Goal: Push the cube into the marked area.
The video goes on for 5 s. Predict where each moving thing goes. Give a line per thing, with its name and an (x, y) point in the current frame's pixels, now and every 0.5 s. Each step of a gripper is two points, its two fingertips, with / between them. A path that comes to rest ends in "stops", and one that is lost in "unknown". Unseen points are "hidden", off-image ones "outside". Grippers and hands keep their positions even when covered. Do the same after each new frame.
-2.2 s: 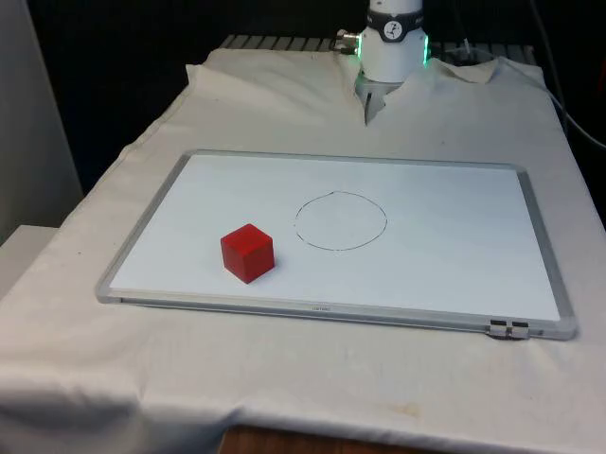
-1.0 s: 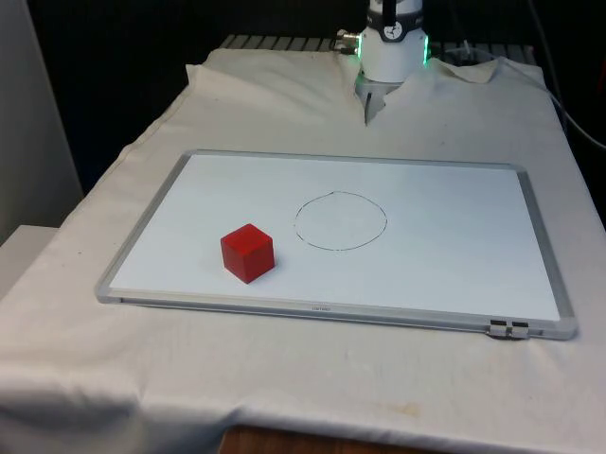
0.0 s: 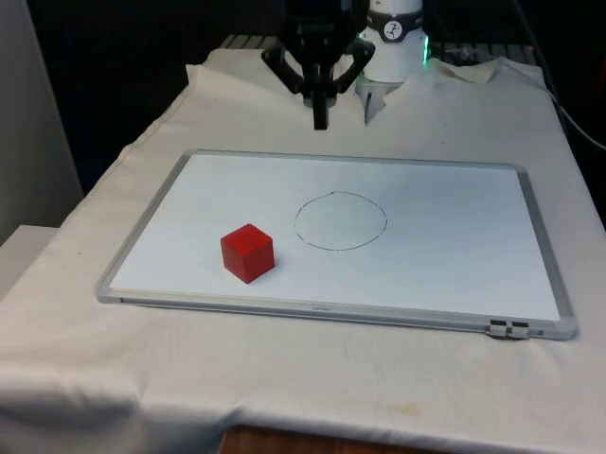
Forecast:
black robot gripper: (317, 128)/(324, 128) (291, 160)/(298, 160) (267, 183)/(274, 184) (243, 204)/(250, 205) (231, 222)/(237, 223) (226, 237)/(232, 239) (214, 246)/(221, 248) (193, 246)/(200, 248) (197, 249)/(203, 251) (205, 251)/(211, 253) (218, 257)/(225, 259)

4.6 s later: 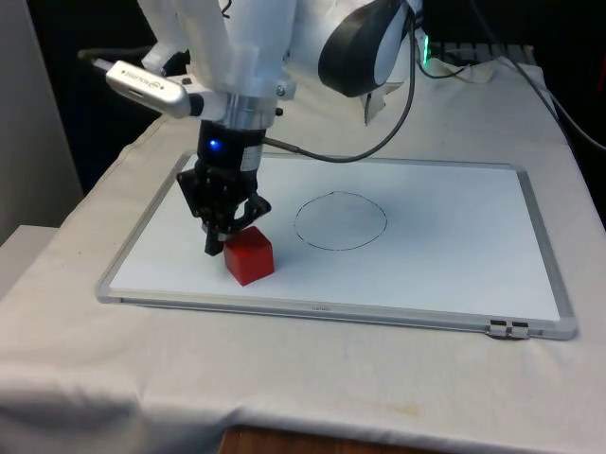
red cube: (249, 255) (259, 254) (274, 253) (287, 249) (300, 244) (317, 246) (335, 241) (340, 227) (336, 219) (336, 214) (337, 210)
black robot gripper: (208, 252)/(215, 253) (221, 258)/(227, 260) (240, 260)/(246, 261) (255, 254)/(261, 255) (270, 248)/(275, 248) (293, 249)/(299, 249) (324, 246)/(330, 246) (335, 239)/(340, 239) (319, 230)/(324, 230) (310, 215)/(315, 216) (307, 201)/(312, 201)

